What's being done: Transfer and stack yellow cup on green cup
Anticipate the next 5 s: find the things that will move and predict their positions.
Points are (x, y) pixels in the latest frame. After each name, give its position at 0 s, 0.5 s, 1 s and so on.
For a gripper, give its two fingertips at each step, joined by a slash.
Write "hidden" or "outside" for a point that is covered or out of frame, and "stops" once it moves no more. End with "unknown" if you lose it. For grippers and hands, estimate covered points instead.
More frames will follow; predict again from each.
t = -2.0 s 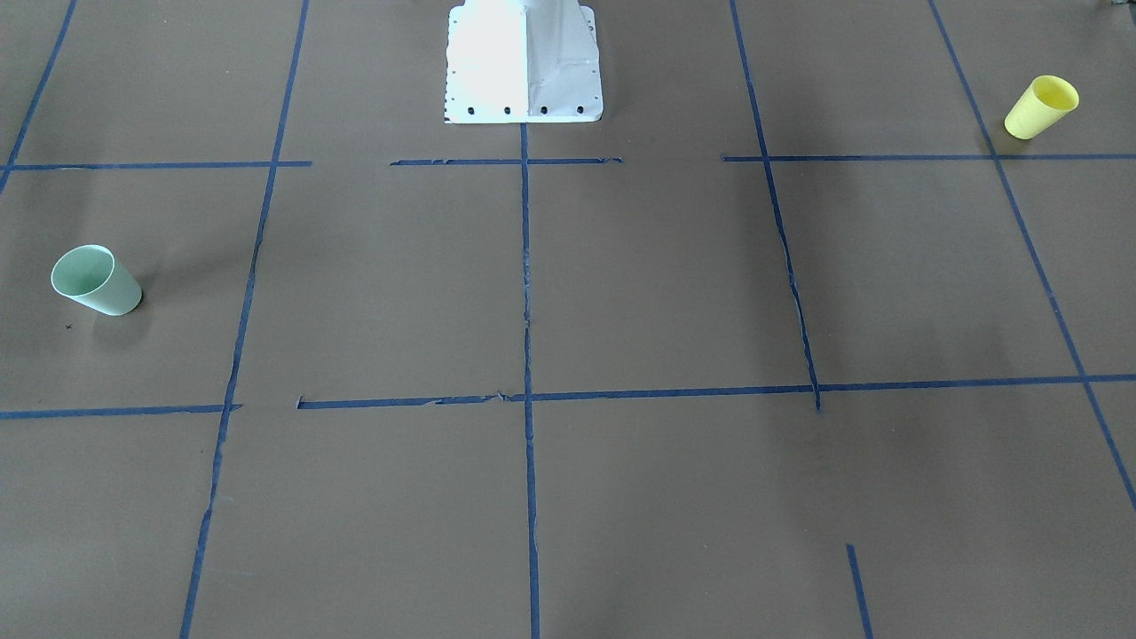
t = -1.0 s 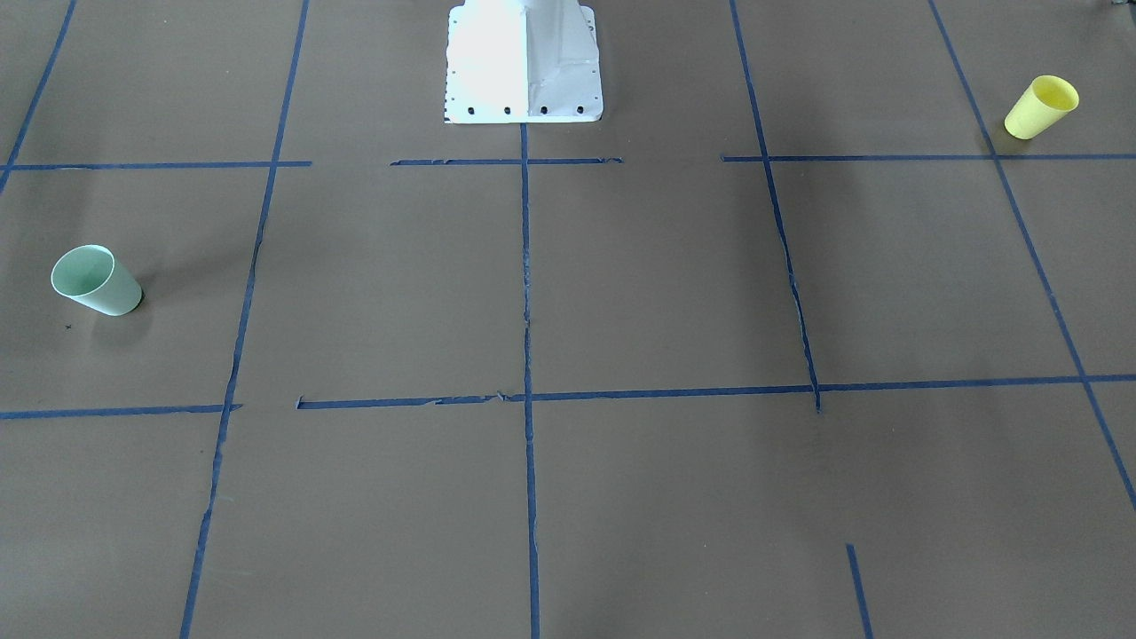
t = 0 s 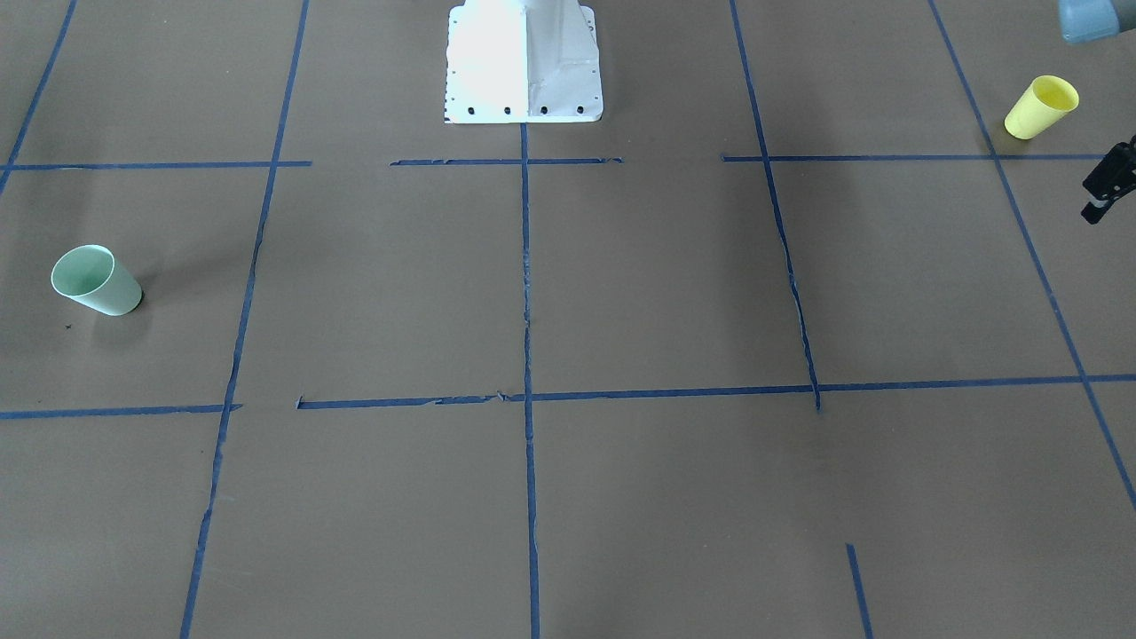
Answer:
robot's left gripper: outside/(1083, 221) (1091, 195)/(1037, 223) (1091, 173)/(1053, 212) (1089, 132)/(1073, 180) (1033, 96)/(1039, 141) (1016, 97)/(1035, 133) (1004, 85)/(1022, 120) (1008, 83)/(1025, 119) (1016, 83)/(1031, 121) (1029, 87)/(1041, 126) (1040, 86)/(1052, 126)

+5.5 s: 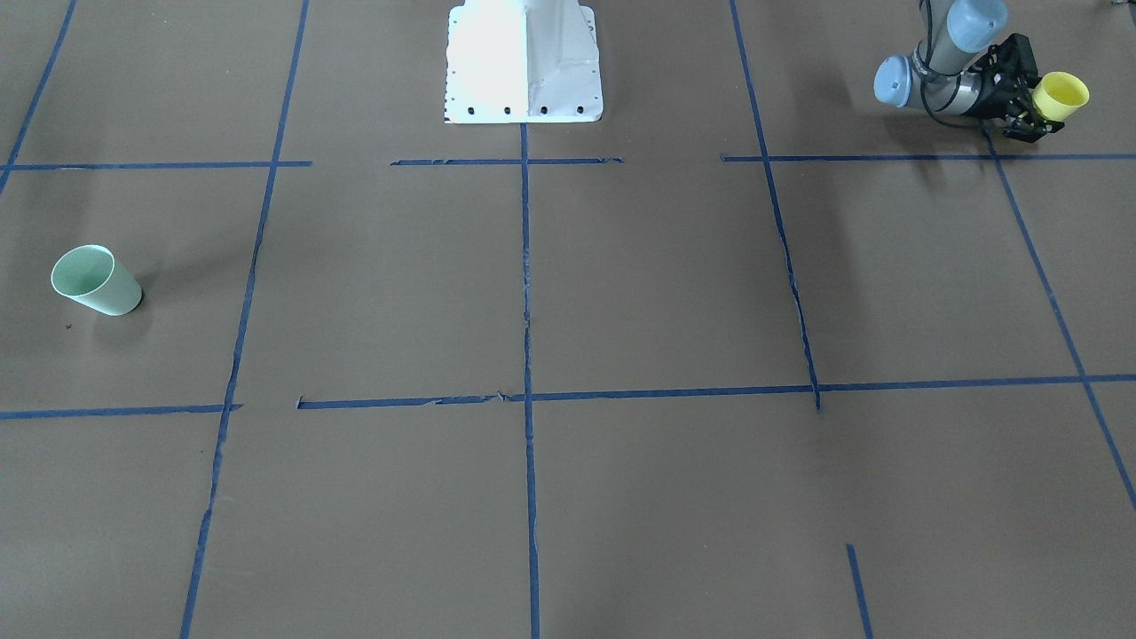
yellow cup: (1051, 103) (1074, 110) (1097, 116) hidden hidden hidden hidden hidden (915, 392) (676, 347) (596, 332)
robot's left gripper: (1050, 90)/(1062, 129) (1065, 101)/(1073, 131) (1119, 119)/(1129, 149) outside outside outside outside (1127, 445)/(1060, 461) (808, 402)/(740, 399) (673, 379)/(609, 377) (610, 368)/(546, 371)
robot's right gripper: outside outside outside outside outside outside outside outside outside (12, 288)/outside (187, 289)/(103, 310)

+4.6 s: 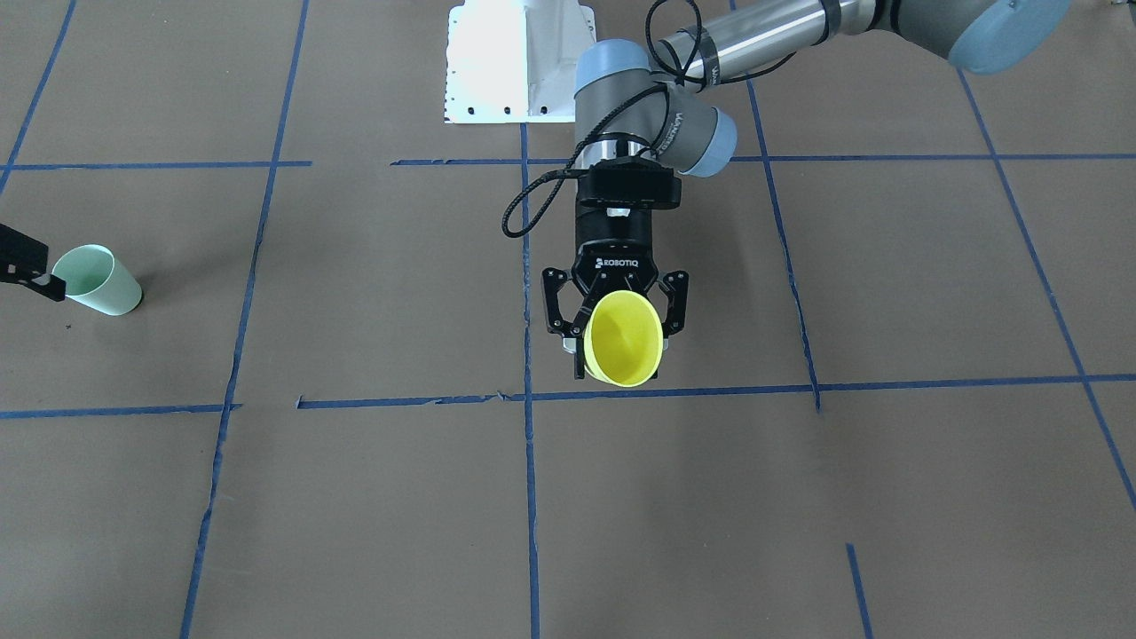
yellow cup: (623, 337) (588, 330) (553, 323) (517, 316) (516, 317) (517, 318) (520, 318) stops
robot's left gripper: (655, 378)/(591, 378) (600, 368)/(537, 372) (561, 361)/(500, 364) (549, 353)/(490, 355) (549, 353)/(490, 356) (552, 354)/(494, 357) stops
robot's right gripper: (47, 292)/outside (224, 290)/(140, 309) (366, 340)/(276, 352) (505, 331)/(407, 333) (535, 324)/(439, 323) (527, 324)/(433, 321) (522, 320)/(436, 316) (523, 314)/(447, 312) (514, 315)/(451, 313) (507, 316)/(460, 315) (506, 316)/(468, 315)

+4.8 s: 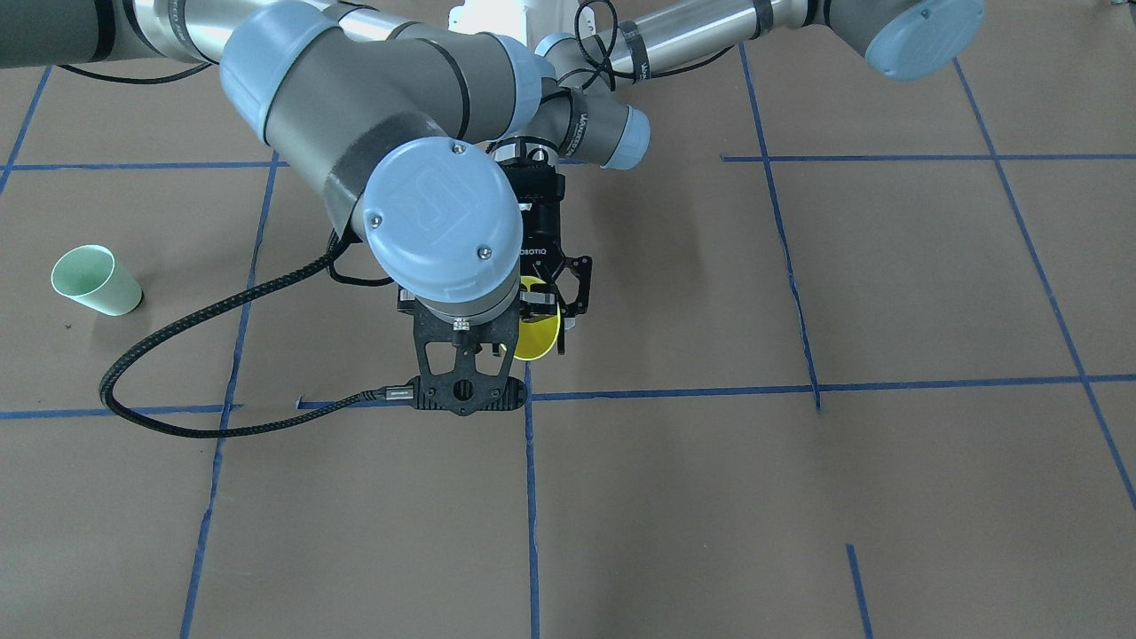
yellow cup: (529, 318) (529, 318) (529, 318) (532, 318) (536, 318) (544, 321) (489, 322) (399, 298) (284, 253) (178, 226) (117, 230)
robot's left gripper: (560, 355)/(502, 357) (559, 354)/(500, 356) (559, 354)/(501, 356) (564, 353)/(496, 354) (572, 350)/(492, 352) (577, 352)/(498, 355) (590, 361)/(510, 364) (672, 379)/(586, 378) (733, 404)/(649, 399) (748, 408)/(668, 404) (748, 407)/(669, 403)
robot's right gripper: (504, 316)/(466, 315) (511, 319)/(473, 319) (507, 321)/(482, 321) (495, 322)/(493, 322) (498, 321)/(496, 321) (504, 316)/(502, 317) (467, 326)/(465, 326) (368, 307)/(366, 307) (255, 252)/(253, 252) (143, 221)/(141, 221) (64, 227)/(62, 227)

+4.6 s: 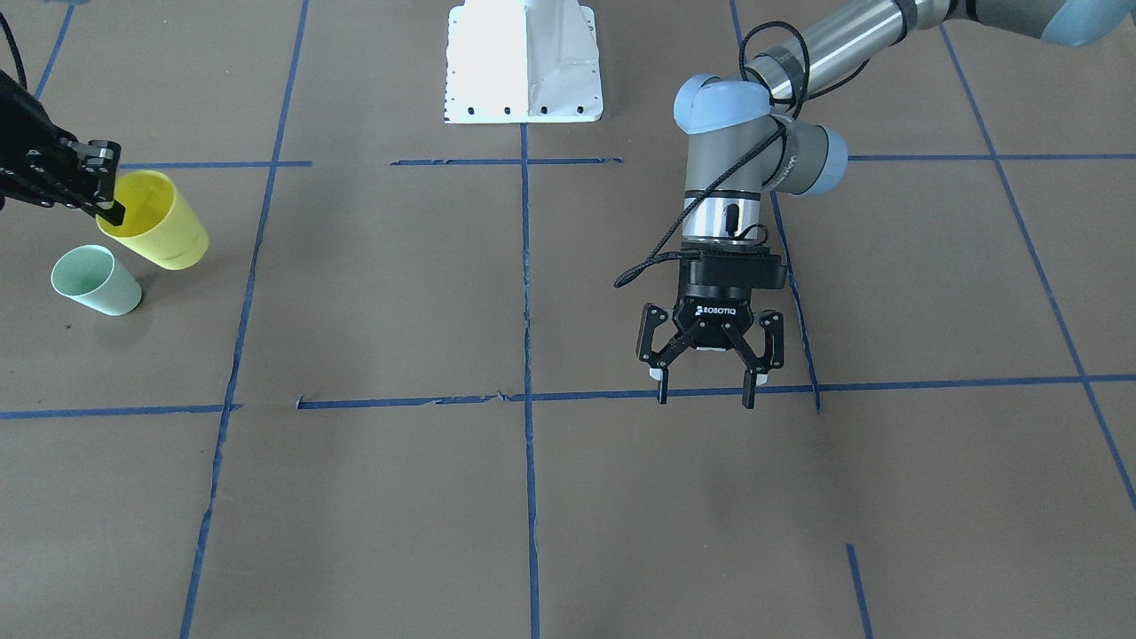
yellow cup: (154, 220) (106, 233) (57, 246) (71, 261) (83, 272) stops
robot's left gripper: (749, 408)/(669, 404) (748, 407)/(668, 403) (745, 406)/(666, 401) (741, 404)/(662, 399) (739, 403)/(661, 398) (738, 403)/(662, 396) (785, 403)/(712, 395) (920, 396)/(846, 379) (1080, 350)/(1009, 340) outside/(1082, 294) outside/(1113, 242)
robot's right gripper: (119, 219)/(117, 219) (54, 232)/(52, 232) (23, 247)/(21, 247) (17, 253)/(16, 253) (30, 253)/outside (34, 243)/outside outside outside stops

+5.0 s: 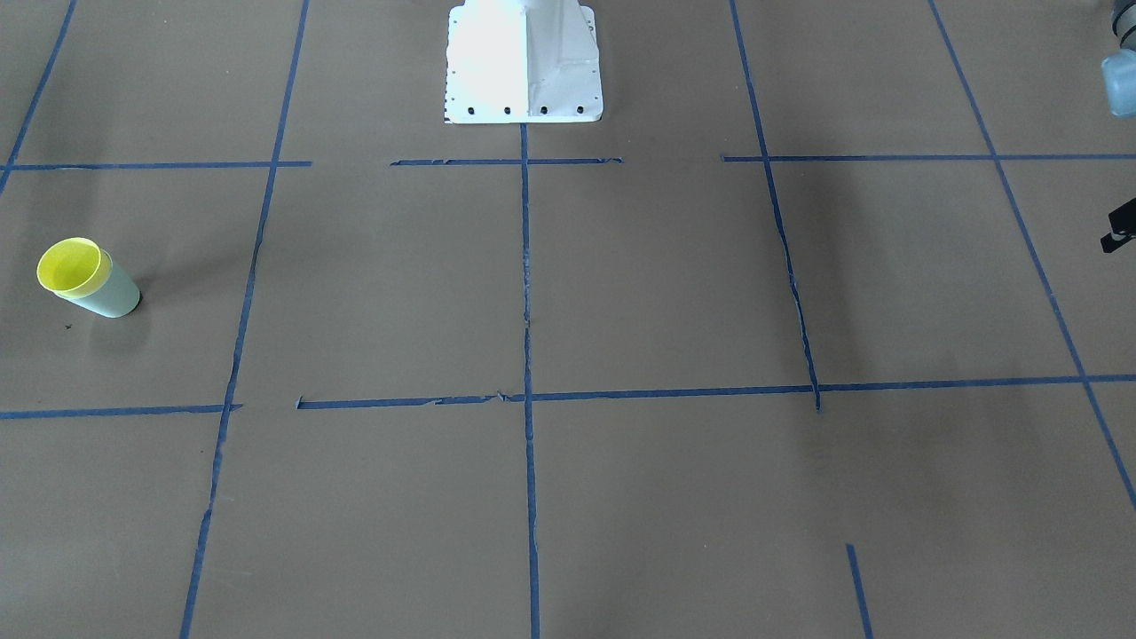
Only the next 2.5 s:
robot's left gripper: outside/(1110, 247) outside/(1128, 204) outside/(1130, 196) stops

